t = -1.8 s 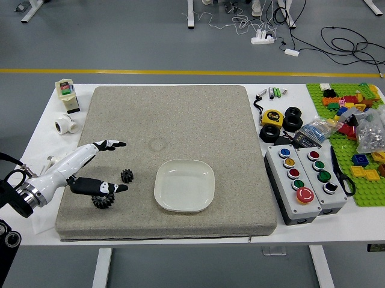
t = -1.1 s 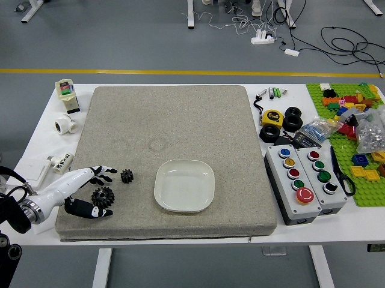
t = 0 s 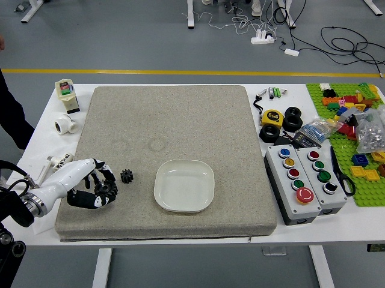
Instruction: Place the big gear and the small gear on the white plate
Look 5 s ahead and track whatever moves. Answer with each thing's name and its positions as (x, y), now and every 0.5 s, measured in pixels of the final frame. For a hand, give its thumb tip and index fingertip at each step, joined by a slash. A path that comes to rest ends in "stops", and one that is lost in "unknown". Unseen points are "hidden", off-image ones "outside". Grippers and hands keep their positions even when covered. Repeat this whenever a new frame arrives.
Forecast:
big dark metal gear: (106, 190) (141, 172) (176, 173) (182, 178) (190, 179) stops
white and black robot hand: (114, 197)/(114, 181) (148, 182)/(149, 166) (182, 184)/(183, 167) (186, 189)/(195, 167) (179, 186)/(191, 135) (141, 181)/(153, 141) (133, 189)/(142, 160) (129, 186)/(133, 174) (154, 168)/(156, 164) (165, 165)/(173, 161) (154, 178)/(165, 161)

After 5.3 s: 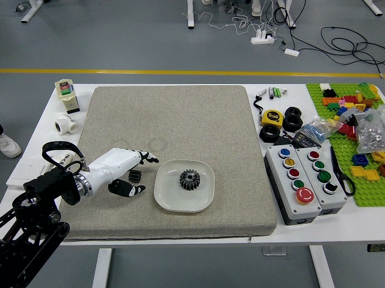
small black gear: (135, 176) (134, 176) (133, 175) (132, 173) (139, 166) (167, 171) (176, 179) (178, 189) (172, 198) stops
white and black robot hand: (144, 187)/(158, 161) (136, 180)/(147, 160) (135, 182)/(144, 168) (136, 179)/(140, 174) (143, 172)/(147, 168) (174, 177)/(178, 172) (182, 184)/(188, 177) (182, 182)/(191, 163) (175, 158)/(179, 118) (113, 118)/(96, 87) (64, 128)/(69, 108)

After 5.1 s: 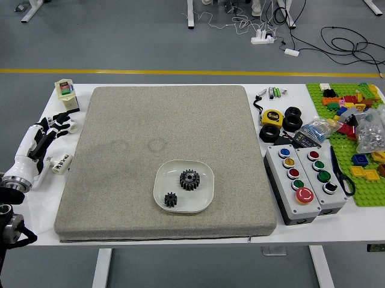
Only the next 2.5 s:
white and black robot hand: (55, 133)/(67, 114) (25, 109)/(52, 110) (37, 109)/(59, 111) (54, 114)/(71, 118) (51, 116)/(67, 119) (47, 115)/(63, 118)

